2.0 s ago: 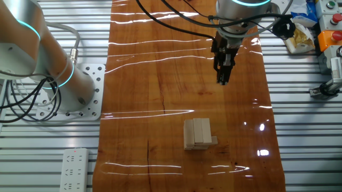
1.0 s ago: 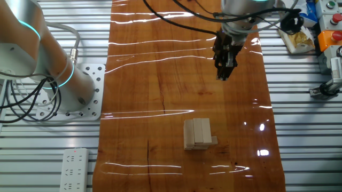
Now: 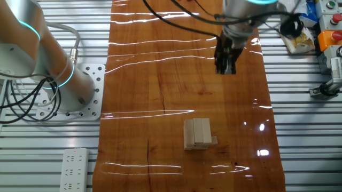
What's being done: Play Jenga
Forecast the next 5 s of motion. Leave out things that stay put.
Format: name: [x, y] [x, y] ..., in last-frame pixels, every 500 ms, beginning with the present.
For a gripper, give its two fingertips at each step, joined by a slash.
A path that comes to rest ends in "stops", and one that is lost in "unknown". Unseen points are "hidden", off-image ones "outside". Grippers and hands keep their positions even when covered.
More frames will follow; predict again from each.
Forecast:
gripper: [219, 77]/[219, 77] [224, 108]/[224, 108] [225, 126]/[225, 126] [224, 135]/[224, 135] [223, 138]/[223, 138] [221, 137]/[222, 143] [217, 138]/[218, 144] [216, 136]/[219, 148] [212, 137]/[215, 149] stops

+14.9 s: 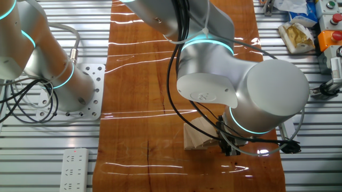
wooden Jenga block: [213, 141] [213, 141] [214, 141] [215, 141] [216, 141] [216, 141] [216, 141] [217, 141] [218, 141] stops
gripper: [221, 139]/[223, 146] [222, 139]/[223, 146] [222, 139]/[224, 146] [224, 139]/[225, 146] [224, 139]/[226, 146] [225, 139]/[226, 146] [225, 139]/[226, 146] [226, 139]/[227, 146] [226, 139]/[228, 146] stops

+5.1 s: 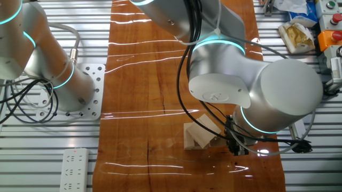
wooden Jenga block: [221, 142] [222, 142] [224, 142] [227, 142] [231, 140] [236, 134] [242, 128] [244, 117] [244, 104] [242, 91] [240, 89]
gripper: [229, 139]/[230, 146] [229, 140]/[231, 146] [231, 140]/[232, 147] [235, 140]/[236, 147] [240, 138]/[242, 145] [247, 133]/[249, 139] [250, 126]/[252, 133] [252, 116]/[253, 122] [252, 102]/[253, 108] [250, 91]/[250, 96] [249, 89]/[249, 95]

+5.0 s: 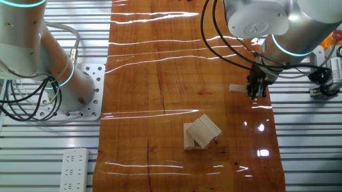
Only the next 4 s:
wooden Jenga block: [240, 89] [239, 89] [237, 90] [235, 91] stops
gripper: [249, 89]/[249, 95] [247, 90]/[247, 96] [244, 90]/[244, 96] [244, 90]/[244, 96] [244, 86]/[244, 101] [233, 89]/[233, 101] [222, 87]/[221, 97] [221, 90]/[221, 90] [220, 89]/[220, 89]

